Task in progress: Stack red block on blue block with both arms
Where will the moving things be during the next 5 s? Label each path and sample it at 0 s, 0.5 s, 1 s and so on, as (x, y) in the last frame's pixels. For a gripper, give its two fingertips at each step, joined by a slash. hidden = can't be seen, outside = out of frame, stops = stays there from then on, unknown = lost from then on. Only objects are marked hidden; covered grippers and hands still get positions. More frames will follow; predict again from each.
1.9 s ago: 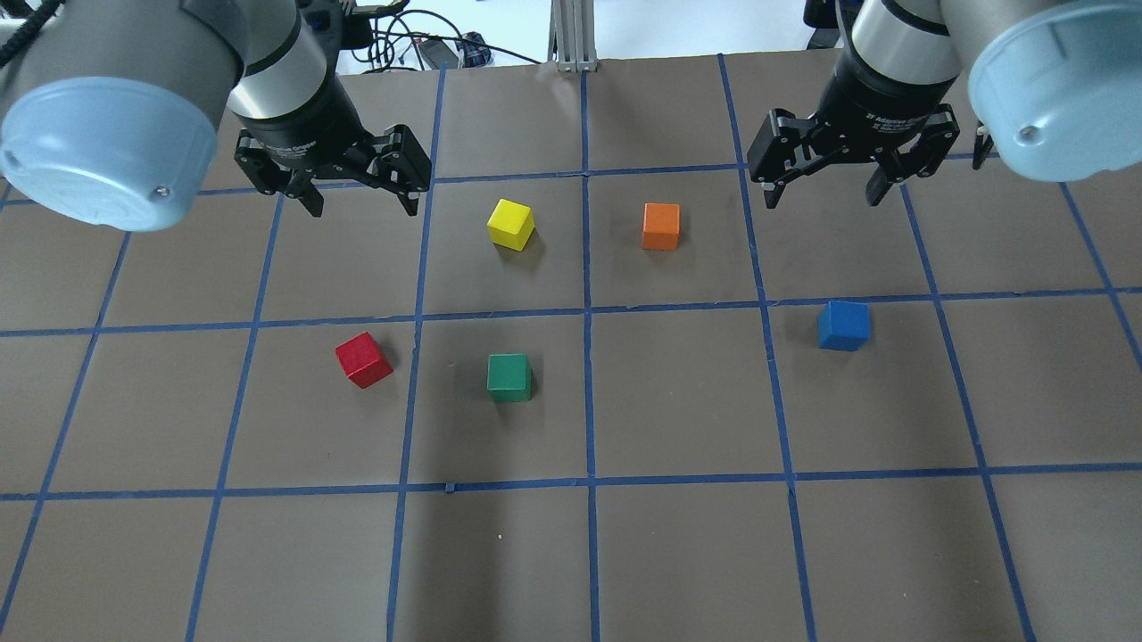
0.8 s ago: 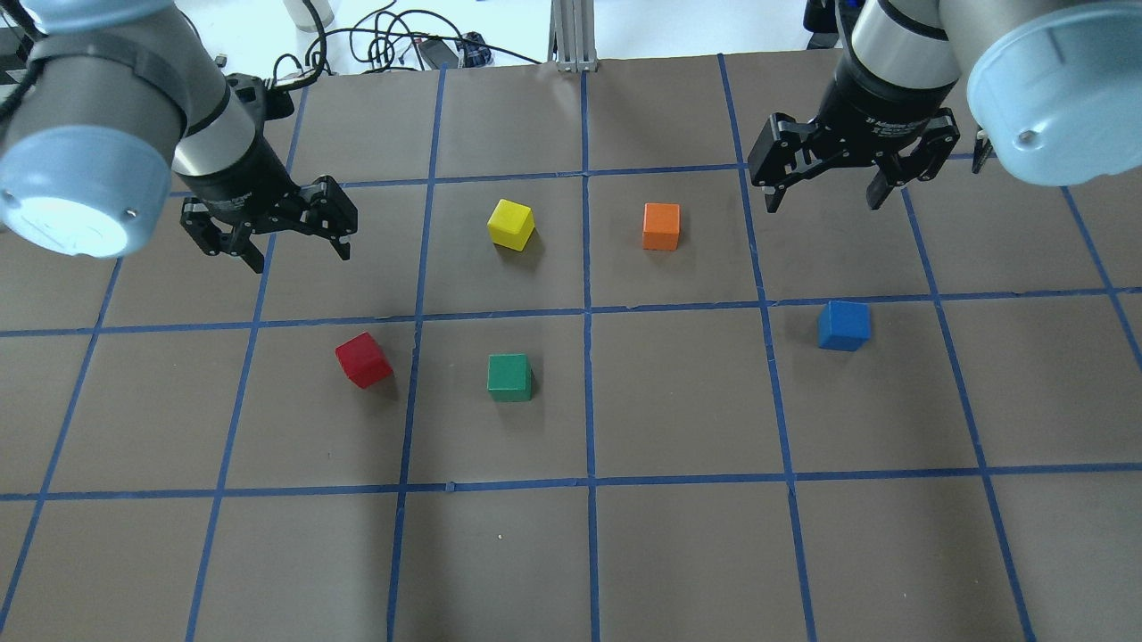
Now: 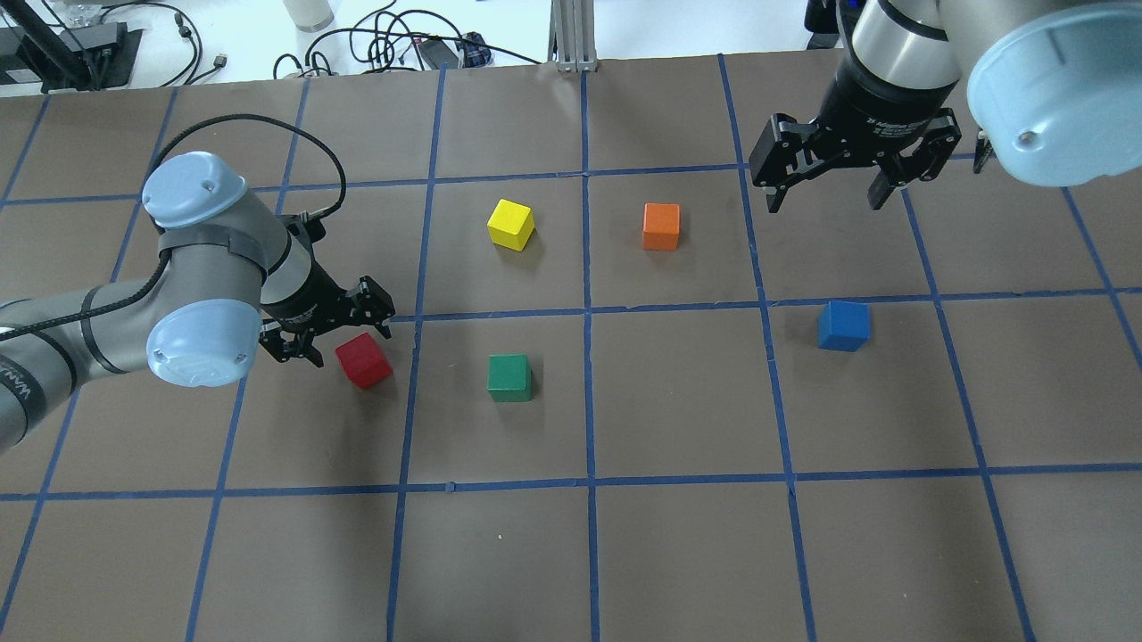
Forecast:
red block: (364, 360) (364, 362) (360, 328) (422, 287) (514, 279) (584, 311) (620, 332) stops
robot's left gripper: (323, 360)/(384, 333) (333, 378)/(391, 355) (335, 345)/(371, 336) (394, 287)/(433, 284) (524, 273)/(565, 269) (585, 318)/(624, 314) (588, 329)/(644, 324) (538, 267)/(607, 259) (436, 231)/(508, 222) (387, 227)/(461, 220) (340, 226)/(415, 222)
robot's right gripper: (776, 203)/(869, 201) (778, 204)/(871, 201) (777, 204)/(870, 201) (776, 203)/(868, 201) (778, 203)/(871, 200) (778, 201)/(871, 199) (778, 199)/(871, 196) (767, 215)/(858, 215) (670, 261)/(750, 263) (587, 298)/(655, 300) (585, 321)/(650, 323)

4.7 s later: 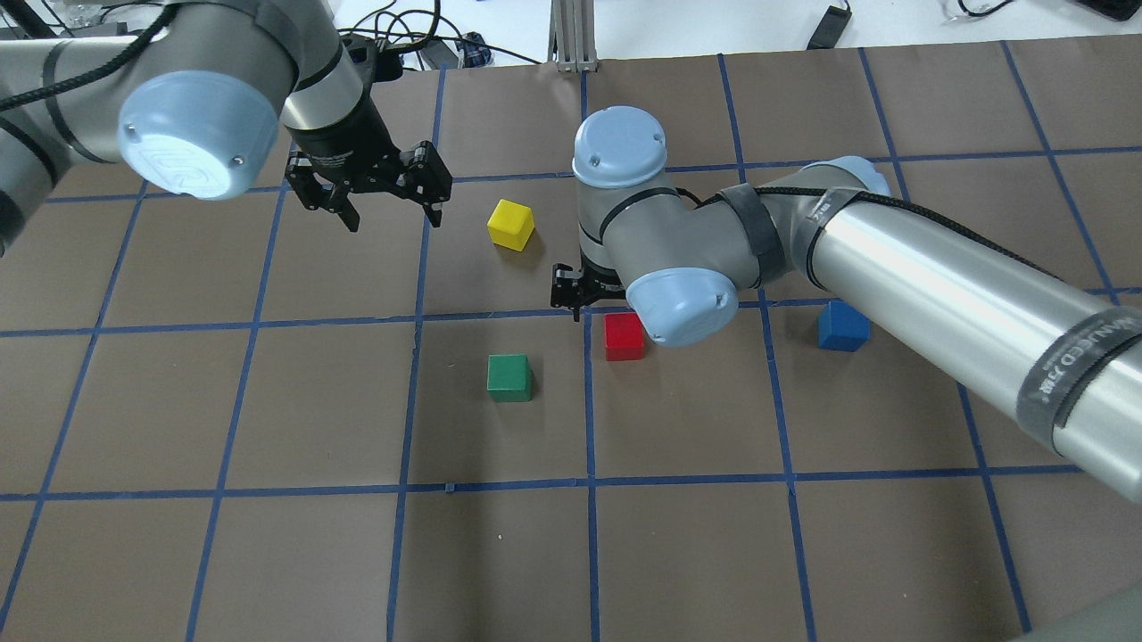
red block: (623, 335) (623, 335) (623, 335) (637, 326) (706, 289) (831, 267) (858, 289) (860, 298) (861, 307) stops
robot's left gripper: (360, 226)/(436, 221) (334, 227)/(410, 223) (323, 223)/(403, 218) (314, 222)/(397, 217) stops
robot's right gripper: (584, 312)/(650, 314) (585, 328)/(650, 328) (587, 335)/(648, 336) (602, 334)/(642, 334) (679, 294)/(719, 292) (814, 265)/(858, 267) (835, 286)/(878, 290) (834, 306)/(876, 309) stops

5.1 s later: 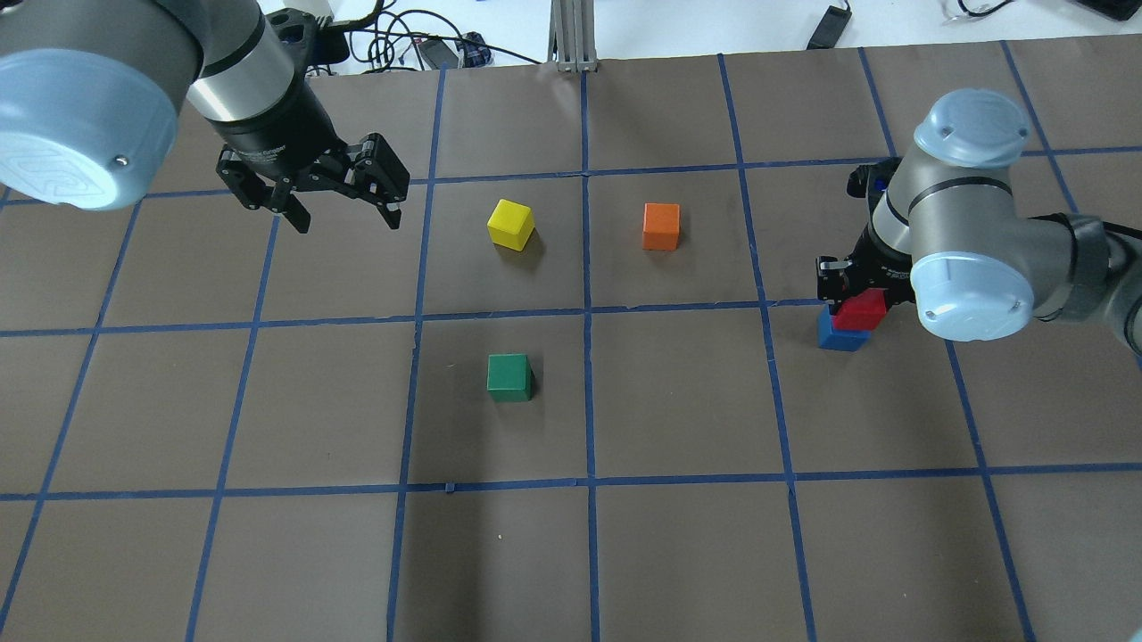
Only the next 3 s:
robot's left gripper: (311, 226)/(394, 222) (311, 228)/(394, 223) (310, 229)/(393, 224) (309, 228)/(392, 223) (297, 215)/(383, 213) (301, 201)/(389, 199) (299, 201)/(388, 202)
robot's right gripper: (836, 305)/(878, 307) (836, 304)/(877, 305) (829, 300)/(887, 302) (827, 250)/(898, 251) (775, 234)/(860, 233) (759, 186)/(850, 182) (752, 155)/(845, 152)

